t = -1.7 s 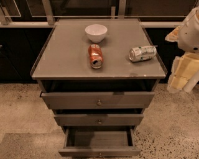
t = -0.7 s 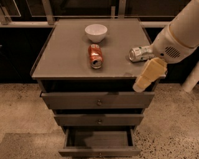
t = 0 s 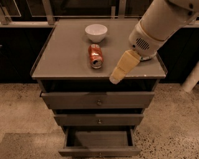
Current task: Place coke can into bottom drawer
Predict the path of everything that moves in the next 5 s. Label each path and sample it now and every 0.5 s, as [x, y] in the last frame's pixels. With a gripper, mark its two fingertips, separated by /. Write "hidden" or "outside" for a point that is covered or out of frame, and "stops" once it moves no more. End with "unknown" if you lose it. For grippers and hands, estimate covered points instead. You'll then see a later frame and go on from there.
robot gripper: [113, 82]/[128, 43] [112, 83]/[126, 43] [104, 82]/[118, 43] [96, 80]/[110, 43] [96, 80]/[109, 43] [92, 74]/[102, 42] [90, 71]/[99, 41] [89, 70]/[98, 42] [88, 69]/[97, 43] [88, 68]/[98, 44] [87, 66]/[98, 45]

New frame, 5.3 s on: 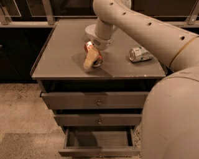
red coke can: [94, 54] [92, 53] [91, 53] [93, 52] [98, 51] [117, 54] [140, 66] [145, 86] [148, 98] [151, 107] [150, 123]
robot gripper: [86, 68]/[97, 47] [89, 65]/[97, 50] [90, 65]/[96, 52] [93, 63]/[98, 52] [98, 63]/[103, 53] [116, 67]/[122, 56] [135, 80]/[143, 80] [138, 97]/[147, 98] [141, 107]/[150, 109] [143, 114]/[152, 117] [142, 129]/[150, 132]

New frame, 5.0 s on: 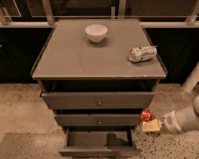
red coke can: [150, 123] [140, 132] [136, 135] [139, 134] [137, 135] [133, 137] [132, 137] [131, 139] [125, 139] [121, 138] [120, 138]
robot gripper: [142, 129]/[150, 132] [134, 135]/[142, 139] [130, 138]/[138, 142] [132, 137]/[140, 142] [130, 137]/[137, 143] [126, 137]/[133, 144] [125, 138]/[132, 145] [125, 139]/[131, 147] [119, 139]/[126, 147] [116, 138]/[122, 146] [114, 137]/[121, 145]

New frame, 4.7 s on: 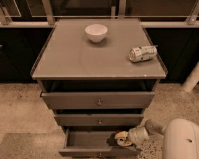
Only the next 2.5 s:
red coke can: [120, 138] [119, 138] [119, 138] [116, 137] [109, 134] [104, 131]
robot gripper: [115, 137]/[121, 145] [114, 137]/[121, 145] [114, 137]/[120, 145] [113, 136]/[120, 145] [112, 133]/[121, 146] [111, 130]/[122, 146]

